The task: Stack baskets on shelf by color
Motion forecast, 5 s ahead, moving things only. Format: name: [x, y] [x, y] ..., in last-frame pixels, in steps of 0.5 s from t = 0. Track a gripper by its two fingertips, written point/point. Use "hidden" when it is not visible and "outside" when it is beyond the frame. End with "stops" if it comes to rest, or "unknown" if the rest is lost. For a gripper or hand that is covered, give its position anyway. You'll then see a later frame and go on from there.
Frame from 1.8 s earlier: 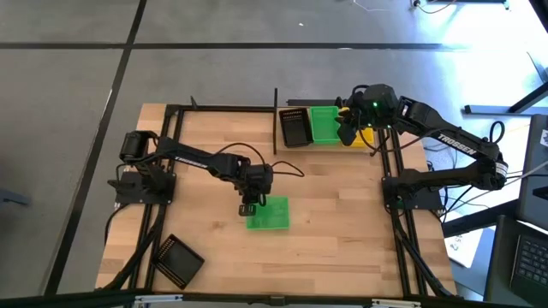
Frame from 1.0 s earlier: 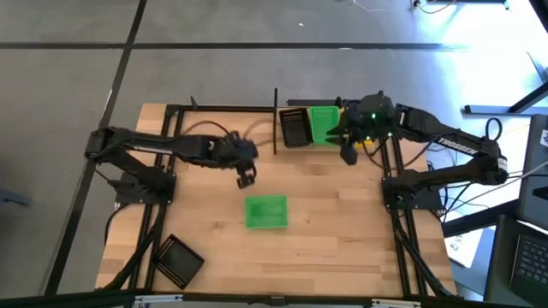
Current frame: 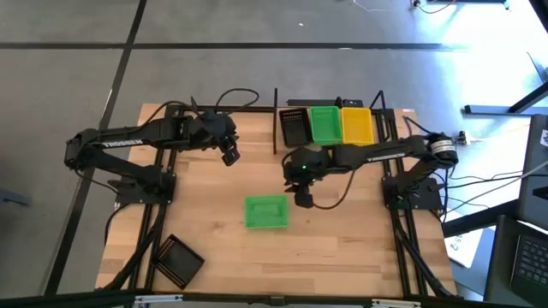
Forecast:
green plastic basket: [266, 211] [266, 211] [269, 210] [263, 207] [273, 182] [291, 149] [316, 113] [327, 107] [324, 116] stops
robot's left gripper: [237, 133]/[239, 137] [238, 135]/[240, 139] [238, 136]/[240, 140] [238, 136]/[240, 140] [238, 136]/[240, 140] [239, 135]/[240, 139] [246, 126]/[248, 130] [244, 118]/[246, 122] stops
robot's right gripper: [285, 191]/[285, 185] [281, 200]/[281, 195] [281, 202]/[282, 196] [276, 198]/[276, 197] [281, 185]/[281, 184] [308, 153]/[308, 153] [343, 116]/[343, 116] [342, 114]/[342, 114] [340, 122]/[340, 122] [338, 123]/[339, 124] [334, 119]/[337, 120]

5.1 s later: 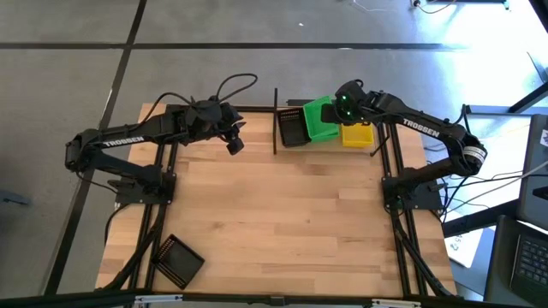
black plastic basket: [177, 261] [177, 261] [177, 261] [177, 261] [177, 261] [177, 261] [177, 261] [177, 261] [178, 261] [180, 260] [190, 257]
robot's left gripper: [244, 118]/[246, 122] [244, 118]/[246, 122] [244, 118]/[246, 122] [244, 118]/[246, 122] [240, 123]/[242, 126] [215, 185]/[216, 189] [193, 222]/[191, 226] [187, 241]/[184, 245] [184, 241]/[181, 245] [185, 240]/[183, 244] [188, 239]/[187, 241]
robot's right gripper: [332, 118]/[335, 118] [337, 108]/[340, 109] [331, 104]/[332, 104] [329, 107]/[329, 107] [324, 106]/[324, 106] [300, 123]/[300, 123] [296, 163]/[296, 163] [299, 181]/[299, 181] [298, 179]/[298, 179] stops

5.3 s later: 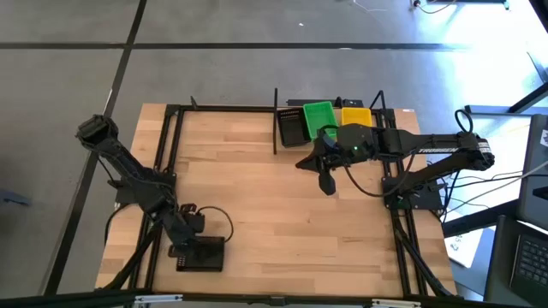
black plastic basket: [200, 254] [242, 216] [260, 174] [277, 132] [277, 128] [275, 125] [277, 126] [278, 125] [278, 126] stops
robot's left gripper: [194, 241]/[194, 241] [230, 213]/[230, 213] [249, 153]/[249, 153] [258, 126]/[258, 126] [260, 124]/[260, 124] [258, 121]/[258, 121] [258, 122]/[258, 122] [259, 123]/[259, 123] [259, 124]/[259, 124] [261, 123]/[262, 125] [261, 123]/[265, 127]
robot's right gripper: [296, 168]/[296, 168] [314, 140]/[314, 140] [314, 134]/[315, 133] [303, 127]/[306, 122] [298, 122]/[301, 116] [295, 124]/[298, 118] [295, 119]/[298, 114] [295, 113]/[298, 108] [292, 113]/[294, 110] stops

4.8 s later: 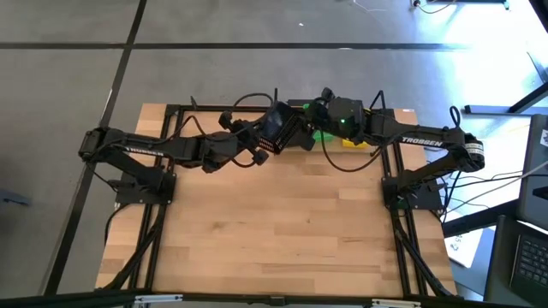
black plastic basket: [280, 127] [282, 131] [294, 119] [299, 123] [298, 128] [295, 133] stops
robot's left gripper: [261, 121]/[264, 125] [261, 126]/[265, 131] [257, 125]/[261, 130] [254, 112]/[258, 116] [257, 113]/[262, 118] [257, 113]/[262, 118] [249, 108]/[254, 112] [244, 106]/[248, 111] [223, 118]/[223, 118] [186, 133]/[186, 133] [161, 136]/[161, 136]
robot's right gripper: [293, 112]/[293, 112] [295, 114]/[295, 114] [302, 102]/[302, 102] [304, 105]/[304, 105] [302, 108]/[302, 108] [302, 106]/[301, 101] [310, 84]/[310, 83] [342, 93]/[342, 93] [369, 113]/[369, 113] [376, 134]/[376, 134] [372, 142]/[372, 142]

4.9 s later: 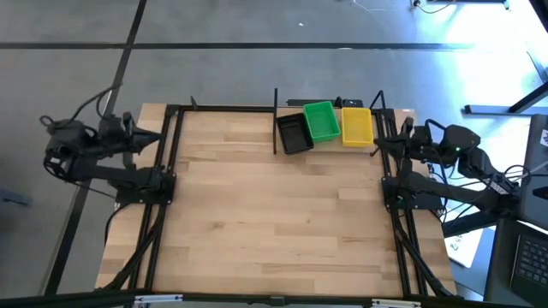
robot's left gripper: [164, 135]/[164, 135] [173, 146]/[173, 146] [184, 151]/[184, 151] [202, 161]/[202, 161] [214, 168]/[214, 168] [215, 175]/[215, 175] stops
robot's right gripper: [372, 141]/[372, 141] [374, 145]/[374, 145] [361, 147]/[361, 147] [350, 155]/[350, 155] [349, 157]/[349, 157] [344, 162]/[344, 162] stops

